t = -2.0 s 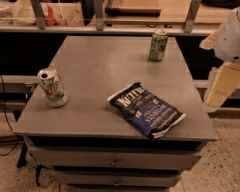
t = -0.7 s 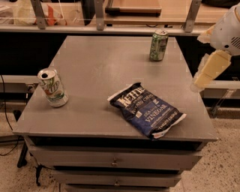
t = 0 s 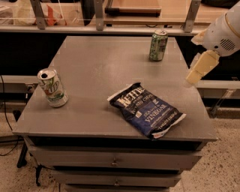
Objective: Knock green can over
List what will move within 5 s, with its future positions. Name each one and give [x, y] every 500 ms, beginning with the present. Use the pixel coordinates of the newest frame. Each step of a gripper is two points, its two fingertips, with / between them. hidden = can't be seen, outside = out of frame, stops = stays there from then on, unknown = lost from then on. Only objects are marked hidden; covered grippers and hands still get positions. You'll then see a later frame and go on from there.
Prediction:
robot gripper: [186, 86]/[186, 79] [185, 82]/[185, 75] [177, 73]/[178, 67] [167, 66]/[169, 61] [160, 62]/[163, 57] [154, 59]/[158, 54] [151, 56]/[155, 51] [147, 54]/[154, 42] [147, 52]/[153, 39] [148, 50]/[153, 40] [149, 48]/[153, 40]

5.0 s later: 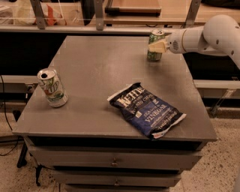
green soda can: [156, 45] [158, 42] [160, 37] [158, 36] [153, 41] [151, 49] [153, 54] [153, 57] [153, 60] [152, 62] [149, 65]
robot gripper: [149, 48]/[153, 40] [151, 45]/[154, 38] [153, 43]/[156, 34] [153, 44]/[155, 34] [151, 52]/[151, 40] [153, 60]/[149, 47] [157, 64]/[149, 51] [158, 67]/[149, 54] [159, 69]/[150, 56] [161, 71]/[148, 56] [165, 74]/[142, 52]

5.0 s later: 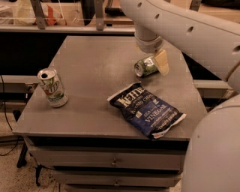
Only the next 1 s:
robot gripper: [165, 74]/[142, 52] [169, 75]/[140, 49] [171, 74]/[143, 48]

